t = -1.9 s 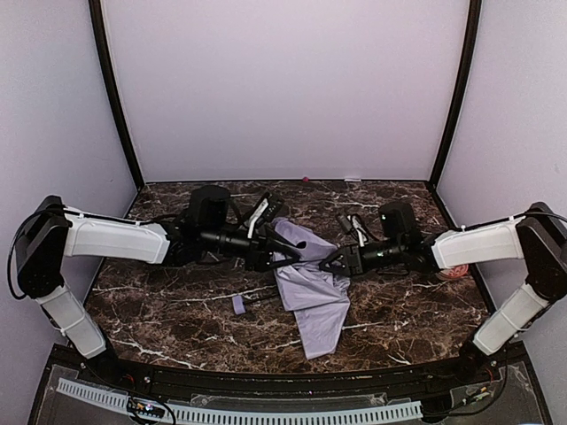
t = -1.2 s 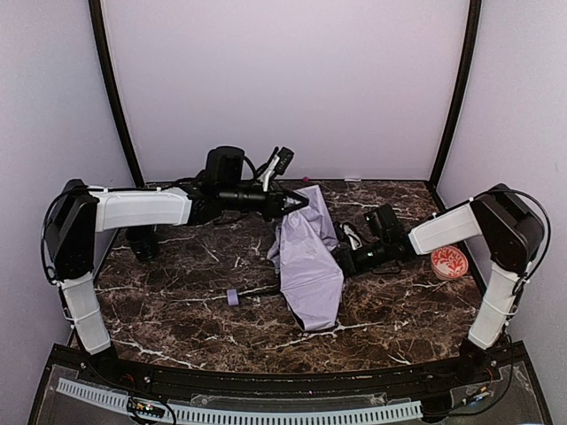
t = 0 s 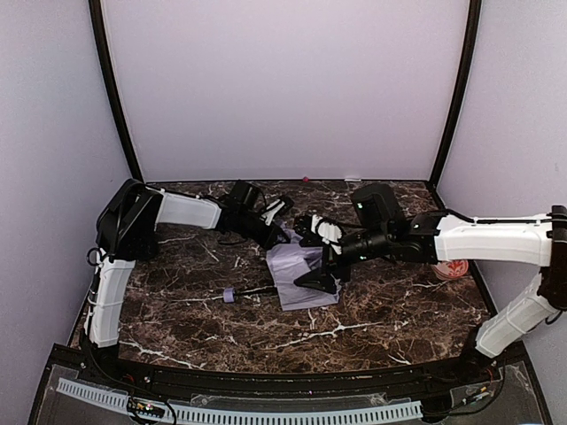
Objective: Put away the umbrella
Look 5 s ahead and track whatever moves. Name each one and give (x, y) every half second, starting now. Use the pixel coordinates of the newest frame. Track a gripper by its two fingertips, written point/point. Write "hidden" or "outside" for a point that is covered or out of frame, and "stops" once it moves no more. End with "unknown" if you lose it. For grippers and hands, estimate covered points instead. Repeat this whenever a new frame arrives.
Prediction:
robot's left gripper: (289, 243)/(289, 243) (274, 226)/(286, 235) (238, 173)/(259, 194) (275, 227)/(275, 262) (290, 244)/(291, 248) (292, 246)/(292, 247) (306, 242)/(306, 243) (304, 242)/(304, 243) (296, 249)/(297, 249) (303, 237)/(303, 237) (283, 218)/(295, 231)
robot's right gripper: (296, 283)/(301, 245) (291, 266)/(292, 264) (281, 255)/(281, 255) (289, 223)/(290, 223) (289, 226)/(289, 226) (307, 214)/(311, 213) (294, 279)/(296, 279) (300, 272)/(302, 272) (328, 228)/(341, 226) (300, 256)/(309, 255) (303, 261)/(303, 261)

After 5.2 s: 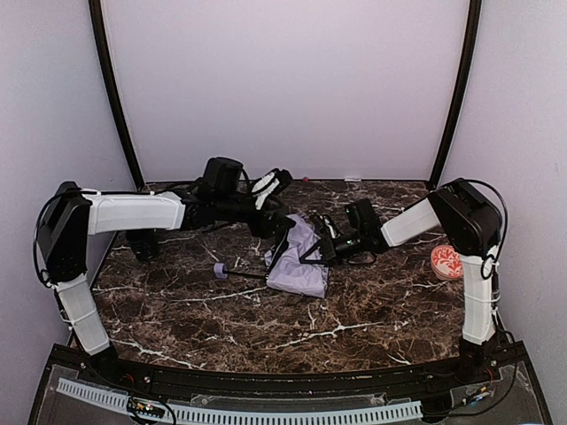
lavender folding umbrella: (293, 259) (293, 259) (293, 259) (293, 259) (292, 260) (289, 263) (287, 265) (284, 267) stops
robot's left gripper: (285, 208)/(295, 227) (296, 271)/(289, 301) (297, 271)/(289, 298) (297, 272)/(293, 288) (291, 279)/(289, 292) (291, 284)/(290, 294) (291, 287)/(289, 296) (285, 279)/(284, 297) (256, 260)/(259, 290) (272, 281)/(267, 312) (273, 286)/(269, 303)
robot's right gripper: (303, 261)/(303, 261) (302, 260)/(302, 261) (302, 261)/(303, 261) (315, 256)/(320, 258) (334, 256)/(342, 247) (315, 303)/(315, 272) (307, 303)/(302, 279) (304, 293)/(304, 288) (302, 299)/(302, 296) (298, 296)/(298, 295) (299, 296)/(300, 291)

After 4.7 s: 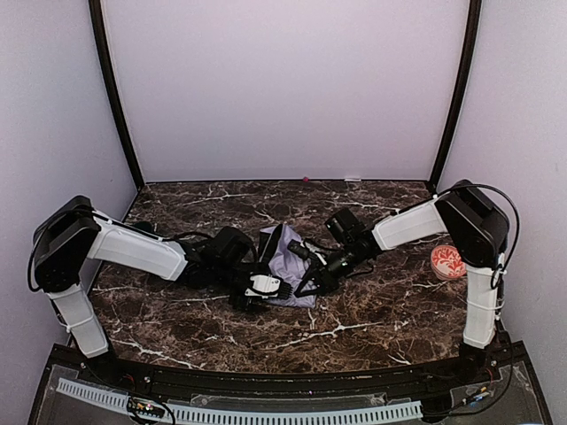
lavender folding umbrella: (284, 270) (286, 270) (289, 272) (289, 276) (292, 276) (296, 273) (298, 271) (295, 245) (294, 211) (288, 203) (287, 214)
robot's left gripper: (274, 282)/(268, 309) (276, 288)/(274, 302) (282, 296)/(281, 306) (282, 304)/(282, 312) (276, 297)/(277, 308) (267, 278)/(266, 302) (261, 291)/(261, 293) (257, 260)/(258, 261) (250, 216)/(251, 218) (247, 213)/(249, 214) (244, 227)/(246, 228)
robot's right gripper: (298, 296)/(298, 295) (305, 293)/(307, 286) (323, 318)/(323, 287) (311, 314)/(306, 282) (307, 308)/(306, 293) (314, 296)/(314, 283) (315, 292)/(315, 280) (331, 239)/(346, 210) (335, 213)/(346, 203) (322, 220)/(323, 219) (277, 231)/(280, 227)

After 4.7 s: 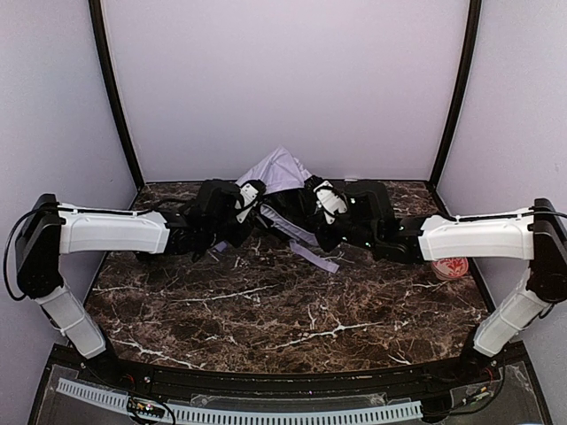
lavender folding umbrella: (283, 203) (289, 223) (295, 245) (303, 266) (304, 270) (303, 277) (303, 290) (305, 295) stops
robot's left gripper: (245, 214)/(246, 216) (242, 232)/(244, 233) (253, 248)/(254, 250) (261, 261)/(262, 263) (261, 265)/(262, 267) (262, 266)/(262, 268) (266, 276)/(266, 278) (266, 283)/(266, 285) (264, 275)/(267, 298) (247, 258)/(253, 288) (313, 321)/(302, 362)
robot's right gripper: (308, 220)/(309, 218) (271, 232)/(275, 218) (322, 200)/(329, 185) (334, 294)/(331, 251) (309, 308)/(304, 259) (304, 299)/(300, 250) (296, 226)/(296, 226) (304, 203)/(304, 203) (306, 251)/(307, 250) (306, 249)/(306, 248) (309, 258)/(310, 257)

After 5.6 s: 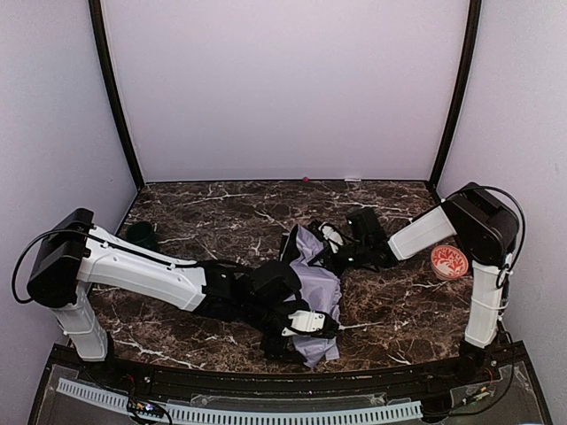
lavender folding umbrella: (307, 296) (307, 293) (307, 289) (304, 288) (301, 290) (301, 290) (300, 287) (301, 280) (304, 273) stops
robot's left gripper: (313, 328)/(305, 362) (307, 336)/(307, 337) (317, 228)/(317, 229) (293, 252)/(294, 253) (293, 251)/(293, 251) (293, 250)/(293, 251) (293, 250)/(293, 251) (266, 223)/(278, 246) (286, 210)/(295, 228) (299, 255)/(307, 280) (310, 273)/(310, 274)
robot's right gripper: (311, 264)/(311, 263) (311, 265)/(312, 264) (310, 270)/(311, 269) (311, 270)/(312, 268) (328, 254)/(339, 244) (347, 307)/(352, 273) (308, 297)/(307, 284) (314, 249)/(314, 249) (306, 236)/(307, 235) (309, 241)/(309, 241) (311, 244)/(312, 244)

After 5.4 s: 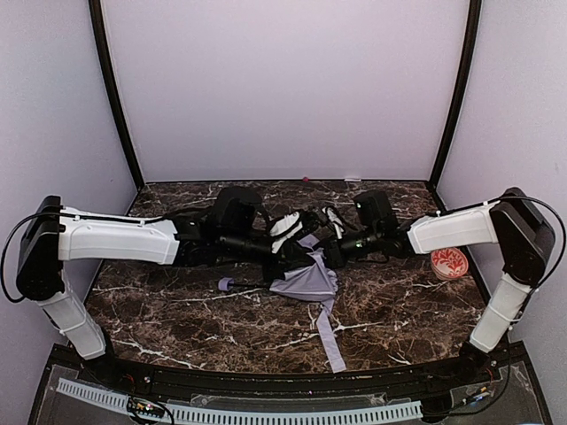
lavender folding umbrella: (302, 273) (301, 271) (299, 270) (297, 269) (297, 269) (295, 269) (294, 264) (294, 247) (290, 229) stops
robot's left gripper: (314, 261)/(314, 262) (312, 257)/(312, 258) (310, 234)/(311, 235) (296, 252)/(296, 252) (295, 254)/(295, 254) (295, 255)/(295, 255) (266, 222)/(276, 233) (272, 222)/(279, 237) (292, 251)/(296, 280) (293, 247)/(296, 264) (285, 230)/(295, 248)
robot's right gripper: (302, 259)/(303, 258) (321, 248)/(327, 244) (311, 267)/(315, 265) (321, 260)/(327, 259) (315, 267)/(324, 239) (312, 284)/(309, 257) (305, 274)/(305, 264) (310, 244)/(313, 238) (307, 224)/(310, 221) (307, 225)/(310, 222) (315, 210)/(320, 209)

